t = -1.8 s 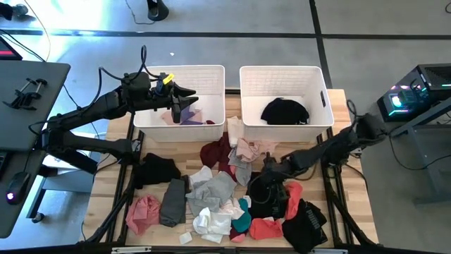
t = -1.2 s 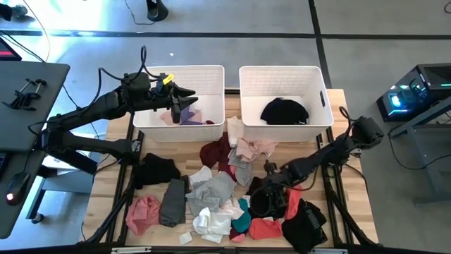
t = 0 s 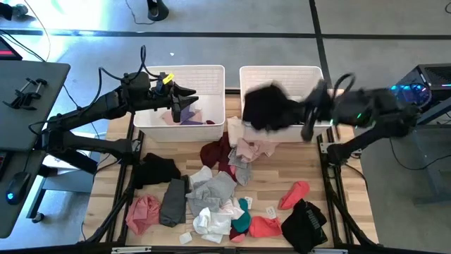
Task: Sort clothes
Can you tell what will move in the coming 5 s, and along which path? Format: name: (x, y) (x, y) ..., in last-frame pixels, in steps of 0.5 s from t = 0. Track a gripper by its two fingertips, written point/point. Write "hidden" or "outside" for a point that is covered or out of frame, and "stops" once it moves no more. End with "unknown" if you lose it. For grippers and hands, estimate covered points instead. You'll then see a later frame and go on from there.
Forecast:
black printed garment: (268, 108) (275, 108) (281, 107) (285, 108) stops
black printed garment: (304, 226) (304, 226) (304, 226) (304, 226) (304, 226) (304, 226) (304, 226) (305, 226) (306, 229) (304, 229) (287, 210)
robot's right gripper: (285, 105)/(286, 104) (290, 78)/(290, 78) (288, 95)/(293, 92) (279, 104)/(284, 100) (273, 139)/(274, 133) (300, 213)/(297, 207) (308, 224)/(310, 215) (309, 227)/(314, 218) (312, 226)/(313, 224) (309, 226)/(309, 226) (296, 205)/(296, 205)

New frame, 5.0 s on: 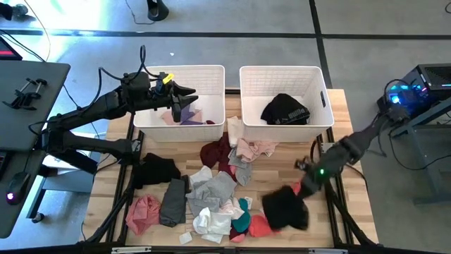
black printed garment: (285, 209) (285, 175) (285, 140) (285, 106) stops
light grey sock: (214, 190) (214, 190) (214, 190) (214, 190) (214, 190) (214, 190) (214, 190) (214, 190) (212, 189) (222, 157) (208, 96)
robot's left gripper: (196, 92)/(198, 97) (196, 92)/(198, 97) (196, 92)/(198, 97) (196, 93)/(198, 97) (197, 95)/(199, 99) (203, 121)/(203, 129) (201, 171)/(202, 177) (208, 188)/(209, 193) (207, 188)/(207, 188) (218, 155)/(218, 155) (198, 80)/(198, 80)
robot's right gripper: (293, 201)/(293, 201) (276, 118)/(276, 118) (286, 89)/(286, 89) (287, 101)/(287, 101) (286, 98)/(292, 94) (283, 85)/(289, 81) (277, 91)/(282, 86) (278, 95)/(282, 88) (278, 94)/(282, 87) (275, 90)/(280, 83) (275, 90)/(279, 83)

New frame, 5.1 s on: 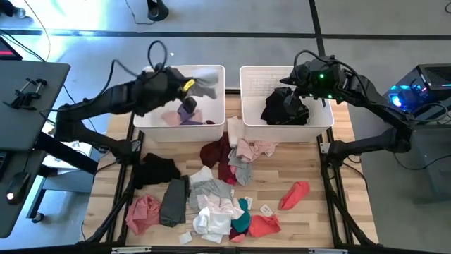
light grey sock: (204, 83) (196, 98) (189, 114) stops
dark grey garment: (173, 202) (173, 202) (173, 202) (173, 202) (173, 202) (173, 204) (174, 209) (174, 207) (184, 185) (202, 153) (202, 129)
robot's left gripper: (194, 79)/(194, 79) (184, 97)/(184, 97) (181, 98)/(186, 102) (196, 125)/(197, 131) (186, 162)/(187, 167) (173, 190)/(177, 192) (168, 200)/(176, 203) (171, 198)/(171, 198) (181, 185)/(181, 185) (200, 151)/(200, 151) (195, 93)/(195, 93)

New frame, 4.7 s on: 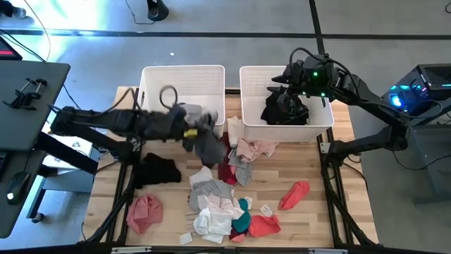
light grey sock: (189, 114) (189, 114) (189, 114) (189, 114) (189, 114) hidden hidden hidden (179, 116) stops
dark grey garment: (209, 140) (198, 122) (188, 104) (189, 104) (190, 104) (185, 112) (181, 107) stops
white plastic basket: (180, 103) (180, 103) (180, 103) (180, 103) (180, 103) (175, 111) (172, 105) stops
robot's left gripper: (204, 129)/(204, 129) (186, 82)/(187, 82) (185, 95)/(189, 97) (186, 100)/(194, 103) (186, 125)/(190, 131) (179, 142)/(183, 147) (174, 123)/(176, 128) (168, 120)/(170, 126) (177, 134)/(179, 140) (160, 169)/(164, 174) (162, 174)/(168, 179)

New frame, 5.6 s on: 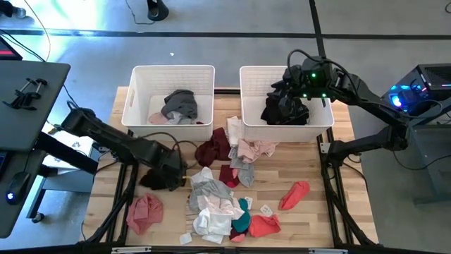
plain black garment: (159, 177) (197, 140) (221, 116) (239, 98) (258, 92) (283, 95) (276, 105) (269, 109) stops
robot's left gripper: (170, 174)/(170, 174) (202, 131)/(203, 132) (225, 103)/(225, 104) (239, 101)/(239, 101) (234, 92)/(240, 101) (233, 93)/(239, 103) (233, 100)/(239, 110) (231, 106)/(237, 115) (230, 100)/(237, 109) (230, 97)/(237, 106) (230, 96)/(236, 105)
robot's right gripper: (267, 95)/(270, 88) (262, 109)/(261, 100) (248, 119)/(246, 104) (233, 109)/(234, 99) (256, 89)/(257, 88) (292, 85)/(292, 84) (276, 106)/(278, 104) (269, 105)/(274, 100) (284, 100)/(288, 93) (292, 150)/(291, 142) (306, 195)/(299, 187)

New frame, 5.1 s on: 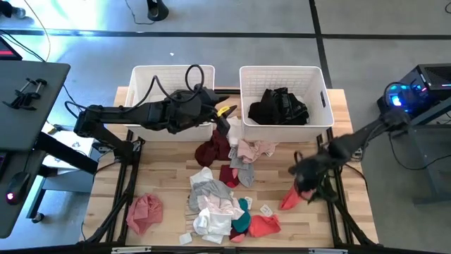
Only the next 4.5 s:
coral red sock: (264, 226) (264, 226) (264, 226) (255, 200) (245, 174) (226, 137) (221, 128) (204, 110) (179, 87) (178, 93)
robot's left gripper: (230, 97)/(236, 106) (231, 111)/(236, 119) (222, 136)/(225, 146) (209, 138)/(212, 148) (205, 132)/(207, 142) (220, 128)/(220, 141) (219, 115)/(221, 124) (203, 106)/(203, 106) (181, 86)/(181, 86) (183, 92)/(184, 93)
robot's right gripper: (308, 204)/(300, 197) (295, 223)/(287, 216) (283, 226)/(277, 219) (275, 224)/(275, 224) (269, 190)/(269, 190) (233, 132)/(233, 132) (227, 123)/(227, 123) (227, 123)/(230, 118) (231, 119)/(235, 113) (237, 141)/(240, 135)

